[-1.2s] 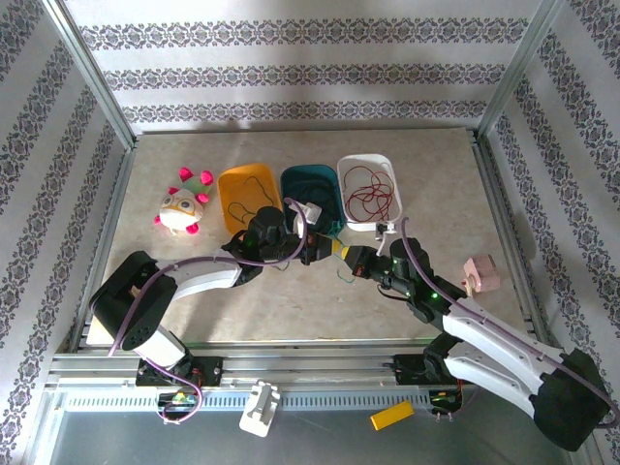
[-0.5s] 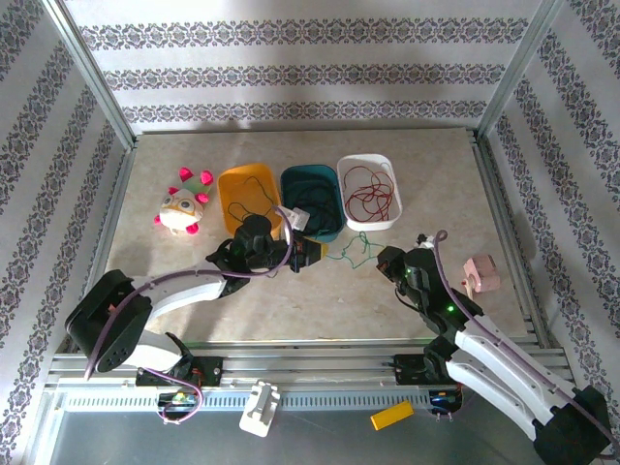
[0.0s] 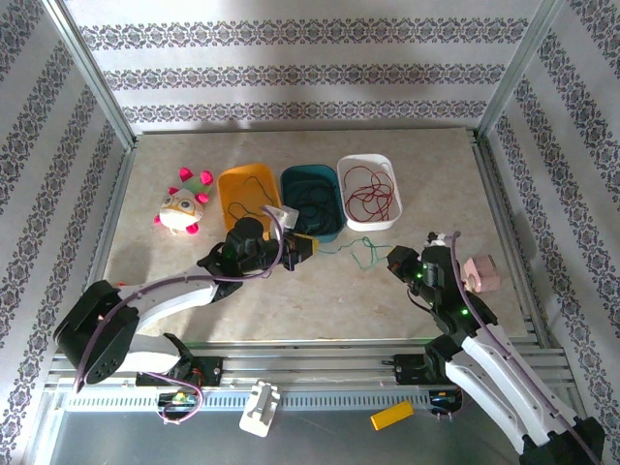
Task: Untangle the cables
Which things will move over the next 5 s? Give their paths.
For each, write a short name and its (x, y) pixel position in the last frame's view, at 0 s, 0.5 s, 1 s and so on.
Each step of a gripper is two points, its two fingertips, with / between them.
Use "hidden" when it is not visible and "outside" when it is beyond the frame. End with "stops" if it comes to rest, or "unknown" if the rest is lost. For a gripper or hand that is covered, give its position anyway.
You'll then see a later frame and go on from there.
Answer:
long green wire: (366, 253) (366, 255) (365, 258) (357, 260) (332, 259) (287, 237) (239, 201) (243, 206) stops
short green wire: (330, 247) (302, 231) (274, 215) (254, 202) (247, 196) stops
robot's left gripper: (316, 241)/(316, 241) (252, 207)/(252, 207) (235, 211)/(236, 210) (229, 191)/(256, 181) (212, 206)/(241, 195) (175, 244)/(204, 225) (169, 252)/(198, 231) (169, 251)/(199, 232) (149, 253)/(182, 234) (158, 239)/(192, 231) (173, 218)/(207, 214)
robot's right gripper: (392, 251)/(392, 251) (418, 266)/(419, 266) (390, 255)/(390, 255) (377, 256)/(377, 256) (357, 257)/(357, 257) (306, 223)/(306, 223) (244, 184)/(253, 186) (272, 193)/(286, 194) (388, 219)/(425, 224) (432, 238)/(468, 251) (419, 219)/(453, 227)

